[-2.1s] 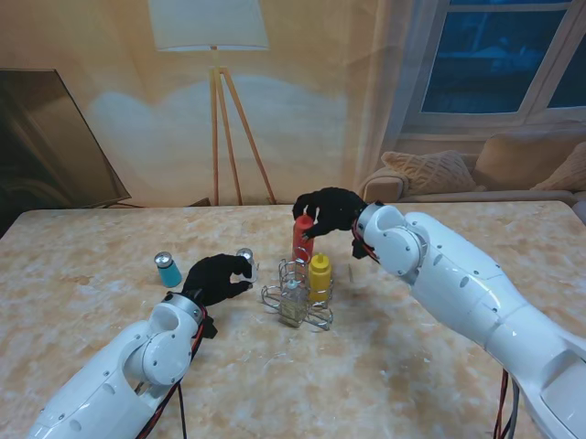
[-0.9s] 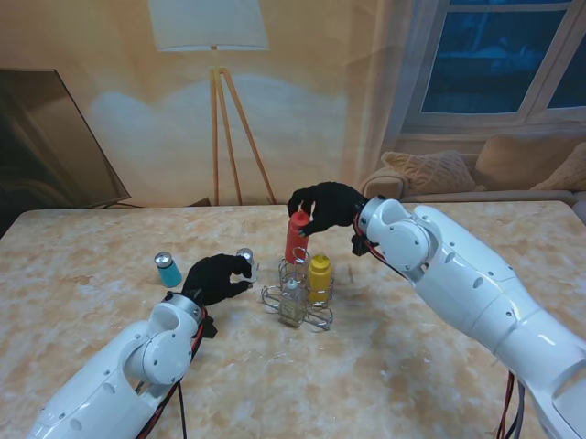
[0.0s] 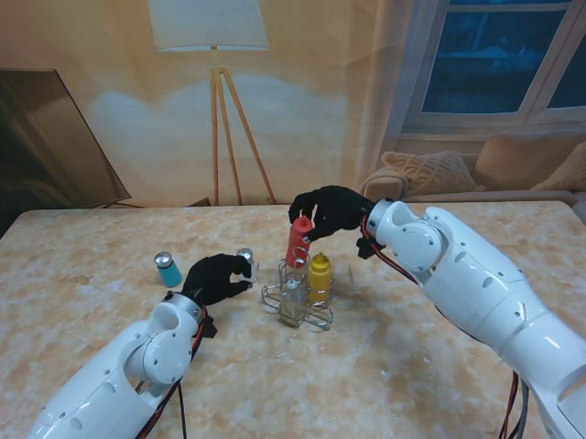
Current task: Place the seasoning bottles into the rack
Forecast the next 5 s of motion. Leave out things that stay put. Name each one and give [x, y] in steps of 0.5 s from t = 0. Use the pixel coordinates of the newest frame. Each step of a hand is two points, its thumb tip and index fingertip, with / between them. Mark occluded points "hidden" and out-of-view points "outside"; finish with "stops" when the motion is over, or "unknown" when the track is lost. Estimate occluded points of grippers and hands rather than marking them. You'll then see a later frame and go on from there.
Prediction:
red squeeze bottle: [299, 242] [299, 241] [299, 241] [296, 249] [295, 255] [294, 259] [294, 263] [294, 261] [295, 264] [293, 270] [290, 272]
right black robot hand: [306, 238]/[292, 221] [307, 237]/[294, 221] [307, 235]/[292, 221] [304, 243]/[288, 229] [303, 248]/[285, 235] [303, 252]/[285, 239] [305, 255]/[285, 243] [304, 253]/[285, 241] [306, 255]/[286, 245] [302, 253]/[286, 246] [299, 246]/[287, 238]

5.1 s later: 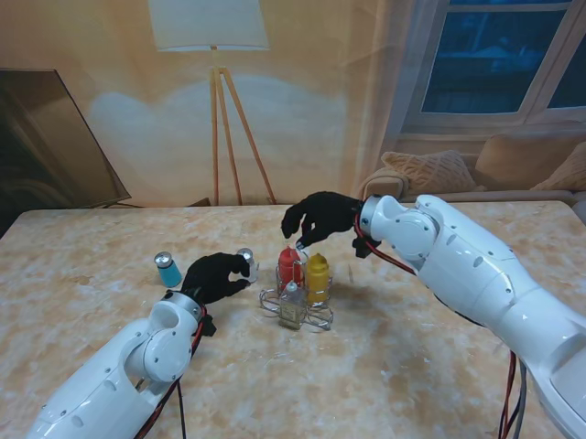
left black robot hand: [249, 283]/[247, 275] [249, 283]/[247, 275] [250, 283]/[249, 275] [250, 284]/[249, 275] [254, 272]/[258, 255] [253, 269]/[263, 249] [250, 273]/[264, 254] [248, 272]/[262, 262] [247, 269]/[257, 265] [245, 268]/[255, 265] [246, 277]/[257, 274]
right black robot hand: [299, 245]/[287, 236] [316, 232]/[307, 222] [344, 240]/[339, 230] [354, 255]/[352, 244] [357, 258]/[356, 247] [359, 258]/[358, 248] stops

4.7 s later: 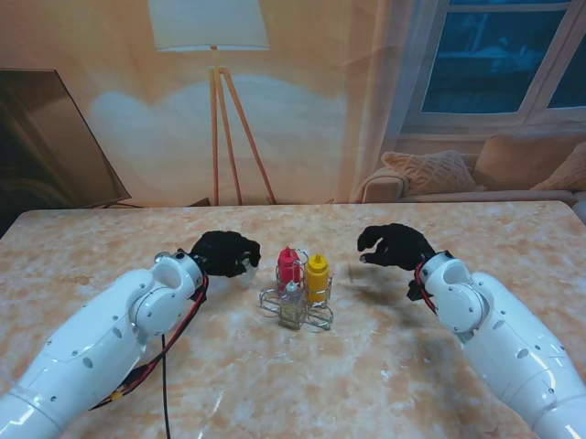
white shaker with silver cap: [245, 266] [250, 285] [277, 299] [303, 313] [316, 310] [324, 309] stops
left black robot hand: [245, 269]/[255, 265] [246, 284]/[258, 282] [273, 298]/[286, 295] [301, 311]/[313, 308] [315, 309]/[328, 305] [324, 307]/[336, 305] stops

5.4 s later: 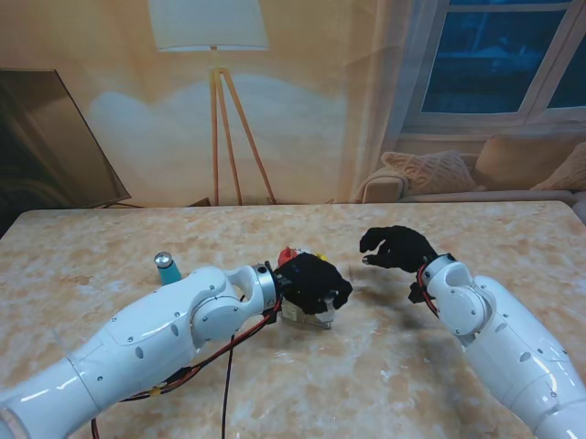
white shaker with silver cap: [326, 306] [325, 304] [325, 304] [325, 303] [325, 302] [328, 302] [327, 302] [328, 302] [330, 299] stops
yellow squeeze bottle: [318, 279] [318, 279] [318, 278] [317, 275] [317, 273] [317, 273] [317, 273] [317, 272] [317, 268] stops
clear glass bottle: [290, 299] [290, 299] [291, 299] [293, 298] [296, 296] [296, 296] [296, 296] [296, 296] [300, 295] stops
left black robot hand: [326, 308]/[337, 306] [325, 307]/[336, 305] [325, 308]/[336, 306] [325, 307]/[336, 305] [325, 305]/[336, 304] [327, 306]/[338, 303] [326, 307]/[337, 304] [327, 307]/[339, 304] [330, 305]/[343, 299] [331, 303]/[346, 294] [332, 298]/[347, 286]

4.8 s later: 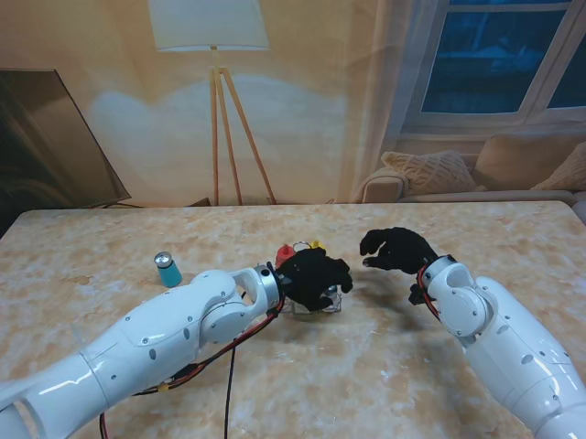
teal shaker with silver cap: [168, 270] [168, 270] [168, 270] hidden [168, 270] [168, 270] [168, 270] [168, 272] [164, 275] [170, 277] [215, 283]
left black robot hand: [331, 302]/[346, 291] [327, 289]/[341, 276] [285, 260]/[299, 243] [231, 247]/[242, 229] [184, 268]/[199, 241] [169, 286]/[186, 252] [169, 285]/[185, 255] [166, 281]/[180, 262] [163, 278]/[175, 269] [169, 278]/[180, 272] [211, 282]/[223, 278]

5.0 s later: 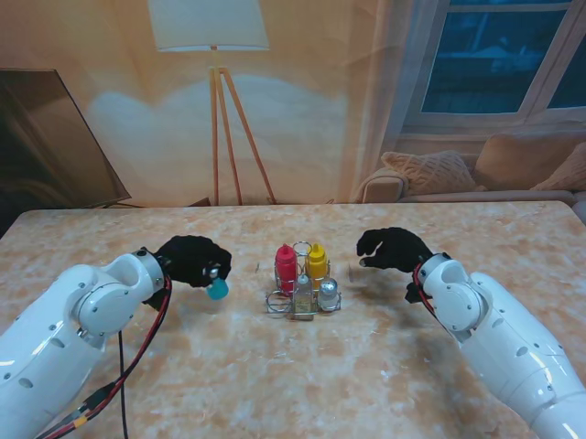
teal shaker with silver cap: [215, 283] [255, 286] [273, 289] [278, 292] stops
left black robot hand: [211, 282]/[223, 278] [248, 284]/[262, 281] [267, 287]/[281, 283] [273, 289]/[287, 285] [274, 292]/[287, 287] [275, 293]/[289, 288] [276, 293]/[289, 289] [273, 295]/[287, 291] [274, 297]/[287, 292] [277, 299]/[288, 293] [278, 297]/[288, 286]

